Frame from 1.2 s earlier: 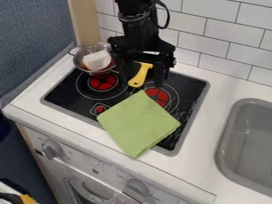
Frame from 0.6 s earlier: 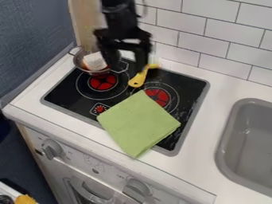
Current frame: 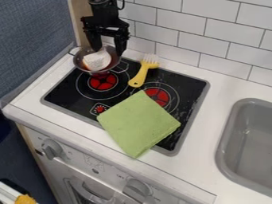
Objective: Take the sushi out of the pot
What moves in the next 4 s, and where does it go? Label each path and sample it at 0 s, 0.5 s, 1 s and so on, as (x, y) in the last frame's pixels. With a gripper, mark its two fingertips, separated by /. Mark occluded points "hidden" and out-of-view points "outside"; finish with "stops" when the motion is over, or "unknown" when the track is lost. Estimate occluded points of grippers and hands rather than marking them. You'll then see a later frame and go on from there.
white and orange sushi: (97, 60) (97, 59) (97, 53) (97, 47) (97, 41) (142, 51) (174, 81) (174, 89) (176, 90)
black robot gripper: (96, 51)/(119, 55) (96, 47)/(118, 52) (93, 45)/(114, 50) (91, 44)/(111, 48) (89, 42)/(108, 47) (131, 53)/(153, 58) (163, 85)/(185, 89) (164, 84)/(189, 89) (165, 72)/(197, 77)

